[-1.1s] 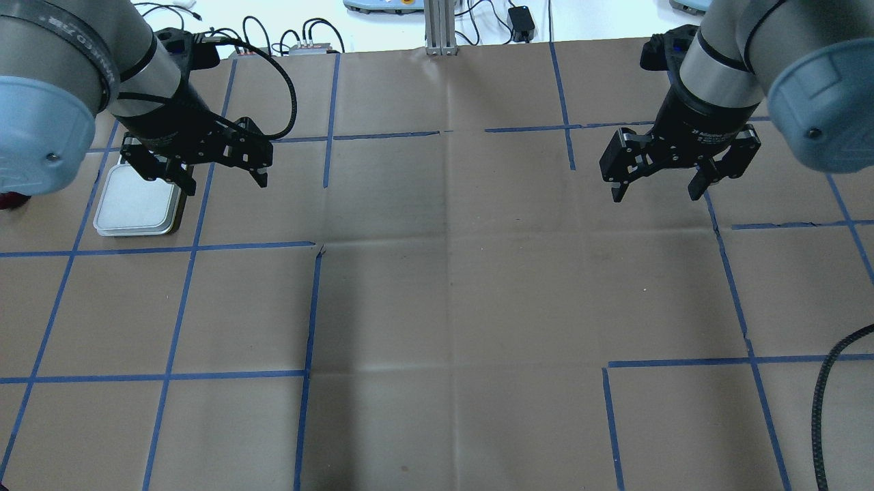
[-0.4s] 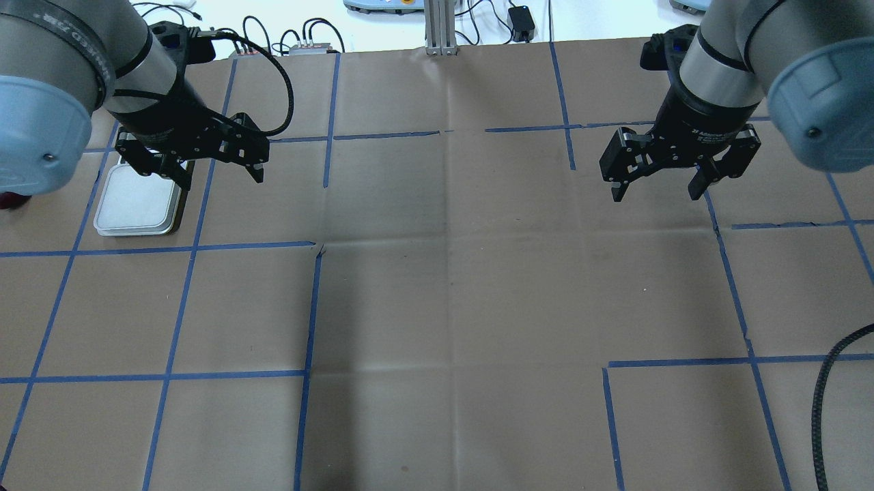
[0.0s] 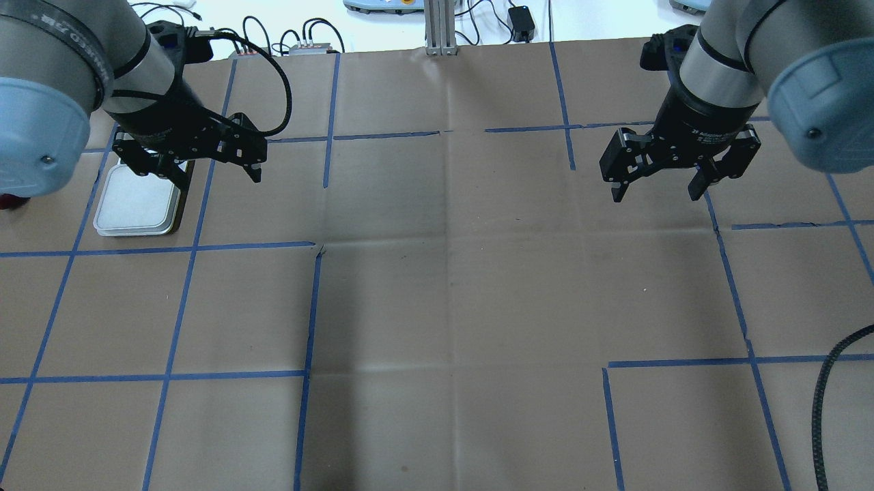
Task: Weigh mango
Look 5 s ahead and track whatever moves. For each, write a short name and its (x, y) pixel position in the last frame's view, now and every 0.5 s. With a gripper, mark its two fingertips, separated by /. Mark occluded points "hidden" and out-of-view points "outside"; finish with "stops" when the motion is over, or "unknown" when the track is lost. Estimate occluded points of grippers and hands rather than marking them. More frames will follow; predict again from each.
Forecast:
red and yellow mango: (12, 181) (12, 181) (12, 181) (12, 181) (12, 181) (12, 181) (12, 181) (12, 181) (12, 181) (9, 176) (54, 171)
robot's left gripper: (189, 185)/(255, 175) (188, 187)/(255, 174) (183, 187)/(250, 175) (107, 185)/(171, 177) outside/(47, 178) outside/(11, 165) outside/(8, 167) outside/(21, 168) outside/(27, 180) outside/(24, 173) (48, 159)/(76, 158)

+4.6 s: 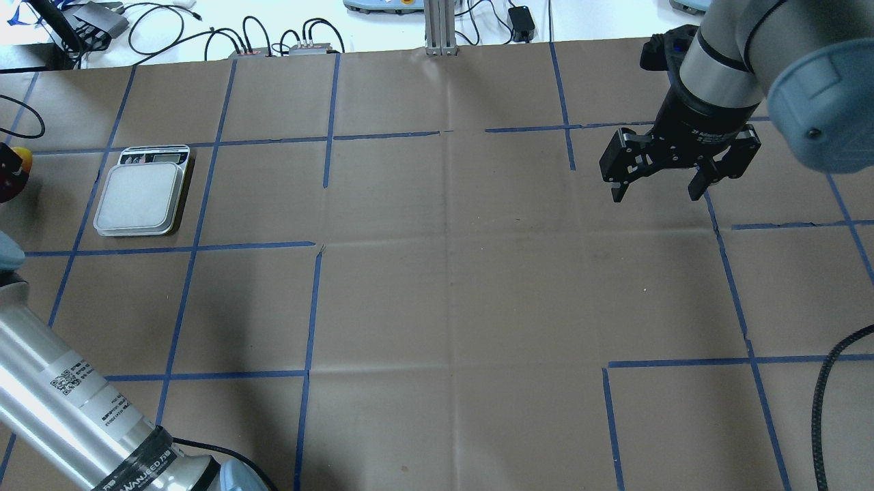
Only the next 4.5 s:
red and yellow mango: (8, 175) (64, 170) (117, 167) (130, 172) (131, 179) stops
robot's left gripper: (0, 167)/(28, 167) (59, 162)/(88, 161) (108, 173)/(137, 172) (119, 175)/(147, 175) (112, 181)/(146, 181) (76, 155)/(124, 156) (113, 123)/(171, 121) (195, 148)/(256, 139) (191, 154)/(256, 150) (199, 163)/(263, 158)

